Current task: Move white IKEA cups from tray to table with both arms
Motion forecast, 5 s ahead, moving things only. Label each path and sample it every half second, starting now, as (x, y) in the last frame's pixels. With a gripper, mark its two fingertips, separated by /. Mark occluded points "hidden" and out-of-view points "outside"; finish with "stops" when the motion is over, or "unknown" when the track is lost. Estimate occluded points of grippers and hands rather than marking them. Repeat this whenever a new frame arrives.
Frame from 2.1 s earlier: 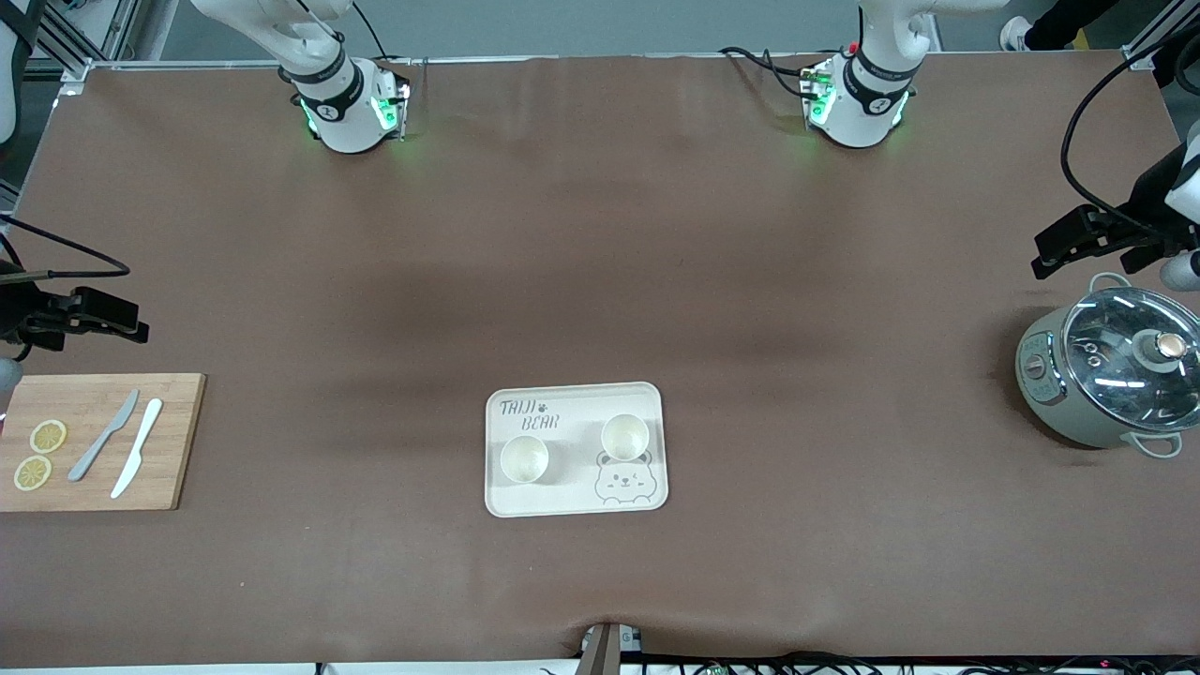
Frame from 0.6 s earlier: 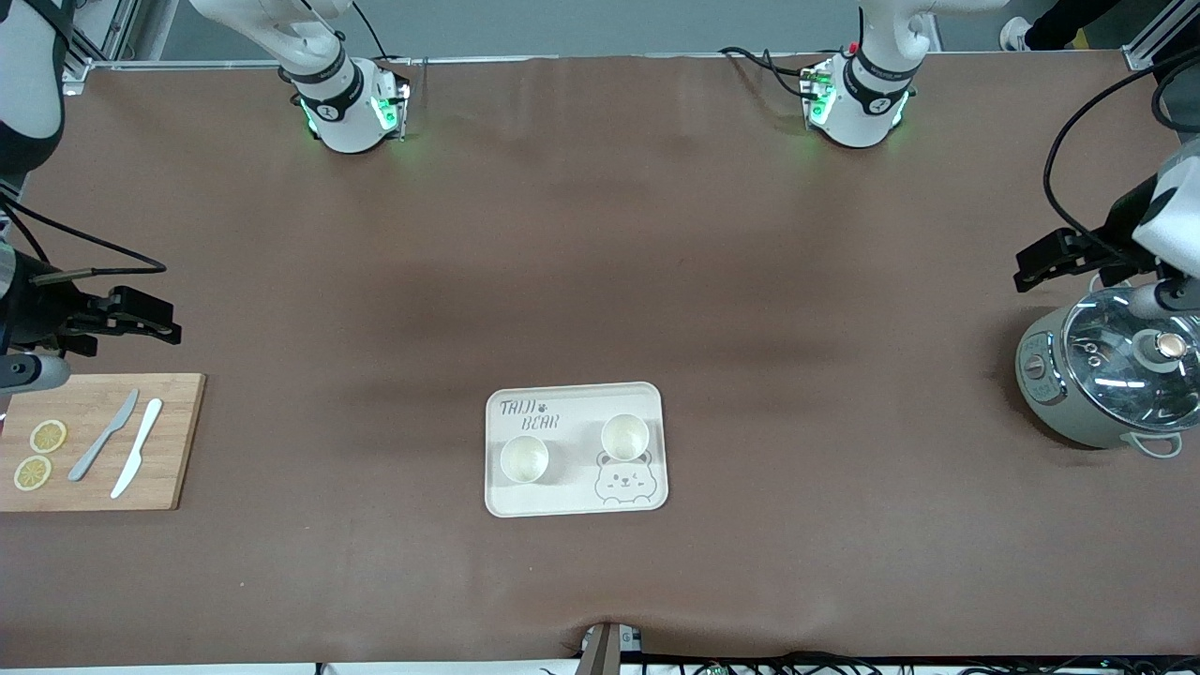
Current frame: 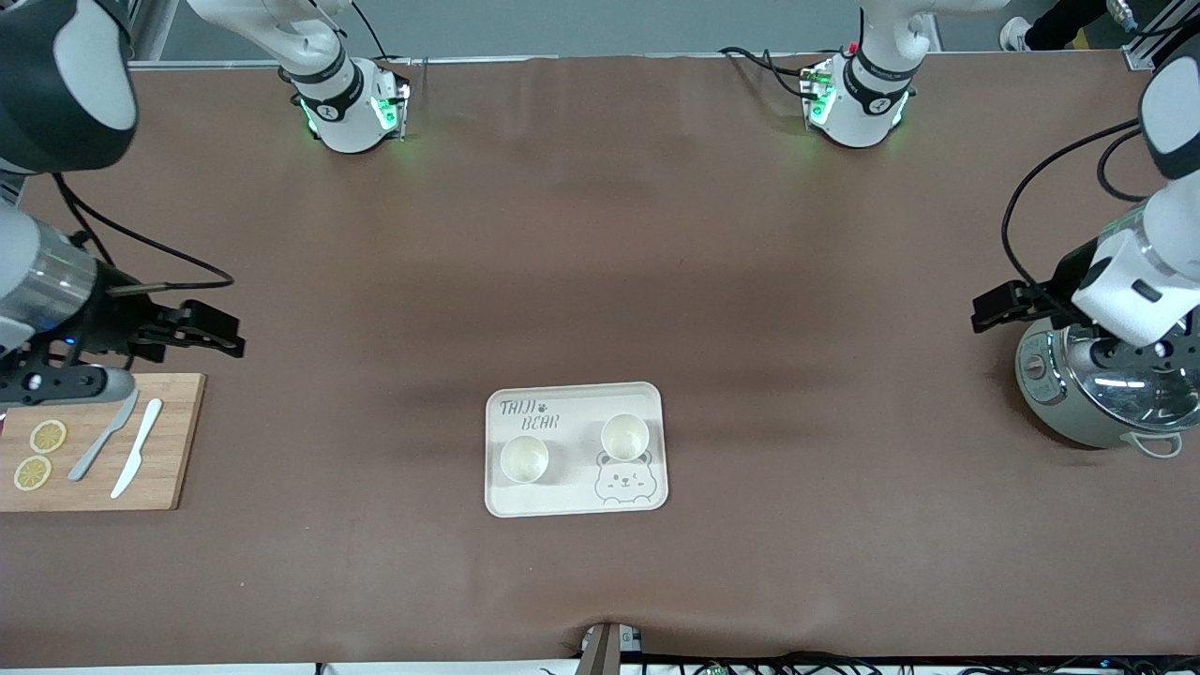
robot's left gripper: (976, 327)/(1048, 324) (926, 369)/(992, 364) (857, 407)/(918, 396) (776, 433)/(832, 415) (705, 443)/(757, 422) (663, 444)/(713, 424) (636, 437)/(685, 418) (626, 434)/(674, 416) (623, 433)/(670, 417) (637, 433)/(655, 426) (647, 433)/(649, 432)
robot's right gripper: (170, 355)/(243, 350) (279, 395)/(346, 395) (345, 420)/(409, 420) (401, 443)/(461, 439) (438, 458)/(494, 454) (463, 464)/(517, 459) (463, 468)/(515, 462) (472, 471)/(523, 466) (474, 472)/(525, 466) (475, 473)/(526, 467) (492, 474)/(514, 471)

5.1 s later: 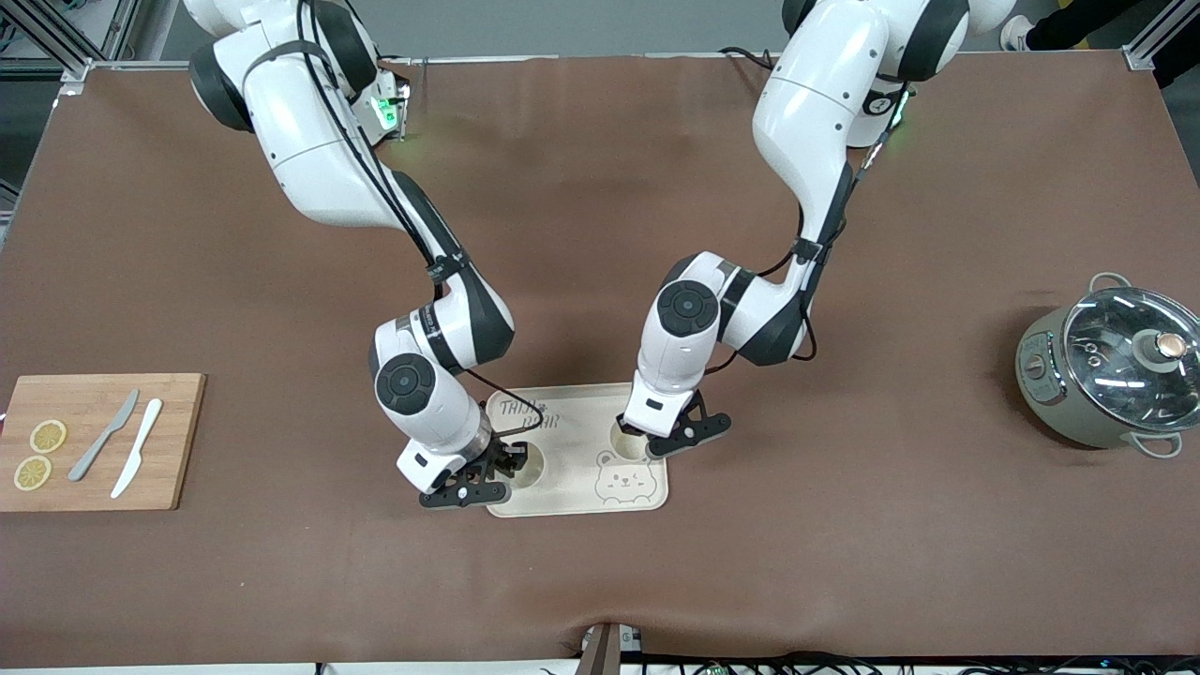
white cup: (523, 463) (519, 467) (516, 464) (477, 458) (355, 459) (310, 463) (296, 468) (301, 475) stops
white cup: (630, 439) (645, 444) (689, 457) (738, 468) (808, 478) (873, 482) (923, 483) (932, 480) stops
robot's left gripper: (648, 433)/(650, 433) (662, 437)/(664, 436) (704, 452)/(706, 451) (755, 463)/(757, 462) (826, 472)/(828, 472) (898, 477)/(899, 476) (945, 475)/(947, 474) (950, 473)/(951, 472) (945, 479)/(965, 466) (943, 493)/(986, 464) (964, 487)/(1016, 463)
robot's right gripper: (493, 474)/(513, 472) (502, 474)/(505, 474) (502, 474)/(504, 474) (472, 460)/(475, 459) (333, 470)/(335, 470) (266, 475)/(269, 474) (276, 482)/(279, 481) (285, 489)/(287, 488) (291, 494)/(293, 493) (286, 497)/(299, 490) (263, 505)/(311, 481)

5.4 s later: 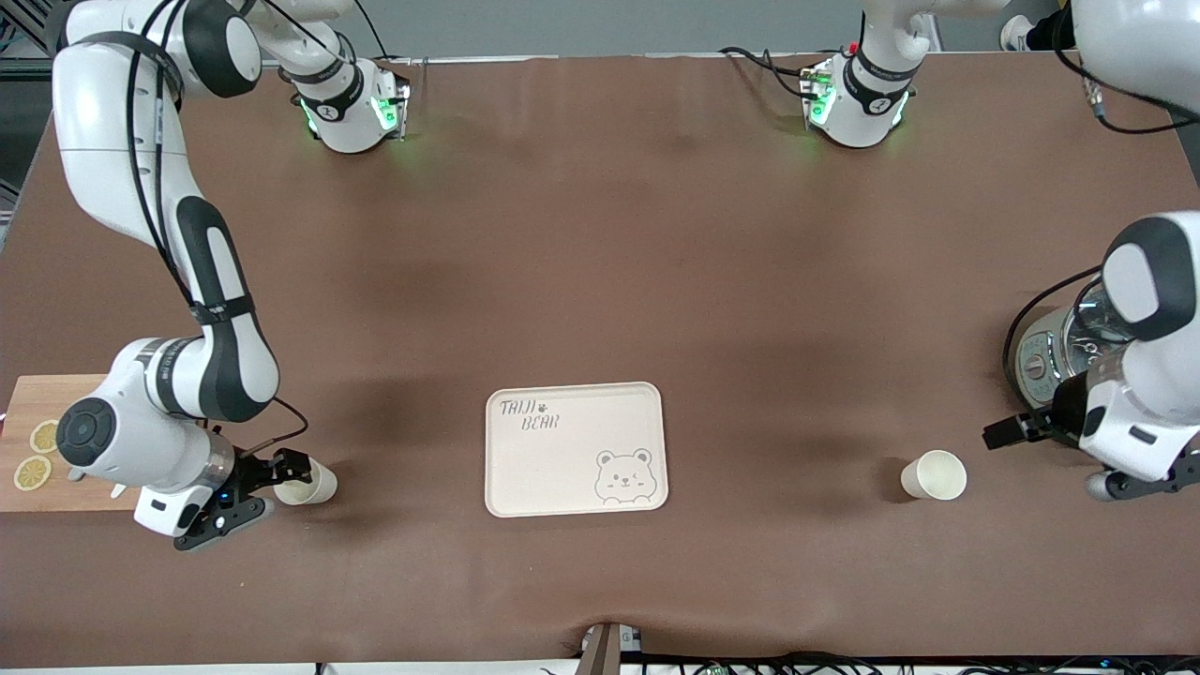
robot's left gripper: (991, 442)/(1052, 427) (1013, 375)/(1083, 366) (1029, 310)/(1106, 306) (1061, 254)/(1143, 250) (1064, 221)/(1146, 217) (1061, 226)/(1143, 222) (1089, 226)/(1176, 219) stops
robot's right gripper: (256, 503)/(306, 478) (219, 458)/(276, 441) (123, 393)/(192, 381) (62, 326)/(140, 318) (76, 310)/(151, 303) (75, 312)/(151, 305) (76, 314)/(152, 307) (84, 314)/(159, 308) (102, 303)/(174, 296) (123, 303)/(193, 296) (112, 277)/(183, 270)

